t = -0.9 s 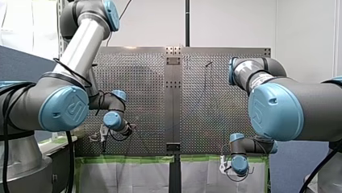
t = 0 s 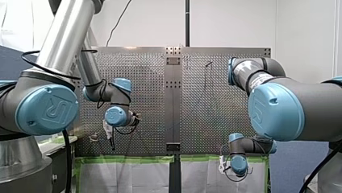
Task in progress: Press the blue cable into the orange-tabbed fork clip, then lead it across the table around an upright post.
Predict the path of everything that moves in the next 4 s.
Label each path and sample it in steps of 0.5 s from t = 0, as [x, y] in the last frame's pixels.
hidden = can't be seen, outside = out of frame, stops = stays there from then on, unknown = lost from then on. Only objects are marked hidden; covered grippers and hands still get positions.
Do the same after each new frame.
robot's left gripper: [135, 119] [135, 114] [141, 107] [137, 114] stops

